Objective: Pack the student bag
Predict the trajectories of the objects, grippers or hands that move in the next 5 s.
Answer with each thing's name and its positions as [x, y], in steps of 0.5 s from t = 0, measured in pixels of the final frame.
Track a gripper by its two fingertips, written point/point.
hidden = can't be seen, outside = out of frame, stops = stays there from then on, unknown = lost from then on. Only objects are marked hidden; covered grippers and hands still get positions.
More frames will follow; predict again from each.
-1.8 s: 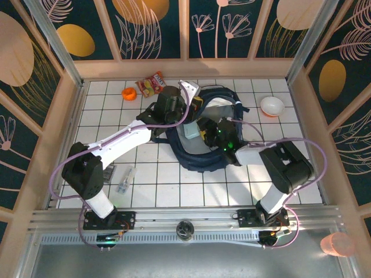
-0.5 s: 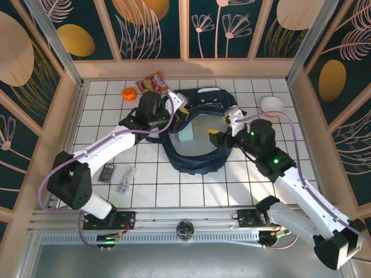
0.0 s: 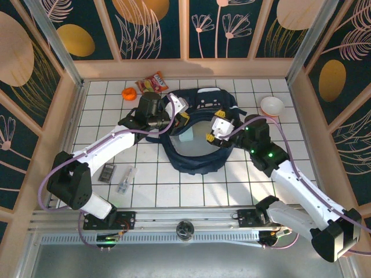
clear plastic stationery case: [126, 180] [126, 180] [126, 180] [126, 180] [126, 181] [126, 181] [126, 181] [125, 181] hidden hidden [200, 147]
robot's left gripper: [187, 116]/[187, 116] [187, 116]/[187, 117] [153, 123]/[164, 130] [133, 147]/[143, 156] [125, 162]/[136, 172] [123, 166]/[135, 176] [123, 173]/[132, 180] [126, 172]/[132, 177] [138, 148]/[142, 154] [182, 143]/[182, 151] [204, 140]/[203, 147]
robot's right gripper: [207, 133]/[215, 116] [201, 119]/[203, 111] [205, 113]/[206, 112] [206, 114]/[207, 113] [206, 115]/[206, 114] [206, 116]/[206, 115] [207, 116]/[207, 115] [207, 116]/[208, 116] [208, 115]/[209, 114] [211, 111]/[211, 111] [210, 112]/[210, 111]

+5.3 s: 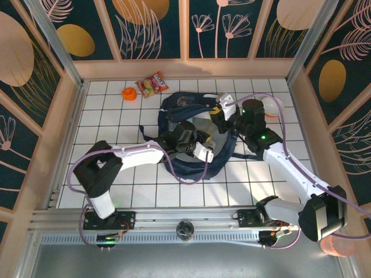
robot's left gripper: [209, 139]/[206, 147] [208, 124]/[205, 143] [162, 115]/[168, 132] [165, 120]/[167, 135] [167, 126]/[166, 138] [169, 130]/[169, 137] [169, 123]/[169, 135] [163, 103]/[168, 117] [168, 121]/[171, 135] [157, 117]/[163, 133] [162, 117]/[166, 128]
robot's right gripper: [210, 112]/[210, 111] [213, 112]/[214, 111] [215, 120]/[215, 119] [216, 142]/[217, 138] [216, 145]/[216, 143] [216, 140]/[216, 139] [215, 143]/[218, 136] [216, 137]/[224, 135] [223, 145]/[229, 148] [224, 122]/[233, 125] [202, 143]/[211, 139]

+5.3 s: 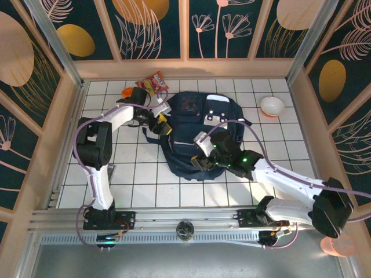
robot's left gripper: [166, 122]/[171, 130] [170, 128]/[175, 133] [173, 130]/[175, 133] [174, 131]/[174, 132] [173, 133]/[173, 133] [171, 135]/[173, 137] [170, 136]/[170, 136] [169, 135]/[169, 135] [169, 143]/[169, 143] [175, 150]/[175, 150] [182, 156]/[182, 156]
robot's right gripper: [193, 158]/[202, 149] [198, 160]/[203, 153] [206, 145]/[206, 145] [211, 140]/[211, 140] [196, 155]/[203, 145] [194, 161]/[199, 151] [201, 150]/[201, 149] [204, 139]/[204, 139] [200, 143]/[200, 142] stops

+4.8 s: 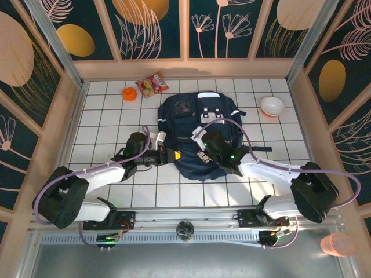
robot's left gripper: [179, 156]/[179, 156] [187, 154]/[187, 154] [196, 154]/[198, 154] [184, 143]/[190, 160] [186, 142]/[185, 162] [190, 148]/[190, 148] [191, 142]/[191, 142] [192, 142]/[192, 142] [192, 141]/[192, 141] [186, 136]/[186, 136] [191, 137]/[192, 153]
robot's right gripper: [201, 143]/[201, 142] [204, 135]/[204, 135] [209, 135]/[217, 134] [211, 149]/[218, 152] [209, 149]/[216, 151] [209, 155]/[216, 156] [207, 158]/[214, 159] [202, 157]/[208, 157] [205, 154]/[206, 154] [216, 156]/[216, 156] [212, 157]/[212, 157]

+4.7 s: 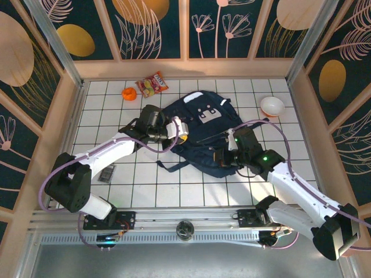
robot's left gripper: [186, 137]/[186, 137] [197, 142]/[197, 159] [198, 146]/[198, 147] stops
robot's right gripper: [215, 157]/[215, 157] [211, 156]/[211, 156] [209, 154]/[212, 154] [207, 154]/[211, 154] [209, 151]/[213, 152] [208, 150]/[214, 150] [209, 147]/[214, 147] [209, 148]/[213, 148] [207, 151]/[211, 151] [205, 155]/[212, 155] [211, 152]/[211, 152]

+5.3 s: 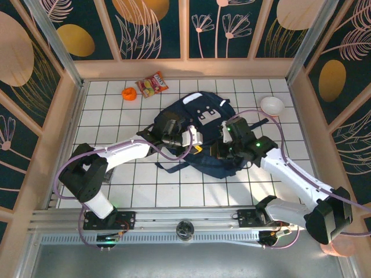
navy blue backpack: [202, 134] [201, 134] [197, 133] [196, 133] [194, 133] [194, 133] [194, 134] [193, 135] [192, 136] stops
robot's left gripper: [200, 146]/[200, 147] [199, 147]/[199, 148] [186, 140]/[186, 148] [200, 143]/[199, 158] [195, 146]/[195, 146] [196, 141]/[196, 158] [203, 148]/[203, 148] [196, 149]/[196, 149] [194, 149]/[194, 150] [192, 144]/[192, 161] [191, 141]/[191, 158]
robot's right gripper: [212, 152]/[213, 152] [212, 153]/[213, 153] [216, 153]/[216, 153] [207, 156]/[208, 156] [221, 150]/[221, 150] [214, 153]/[214, 153] [222, 149]/[222, 149] [229, 145]/[229, 145] [230, 139]/[233, 141] [240, 135]/[246, 137] [229, 135]/[236, 134]

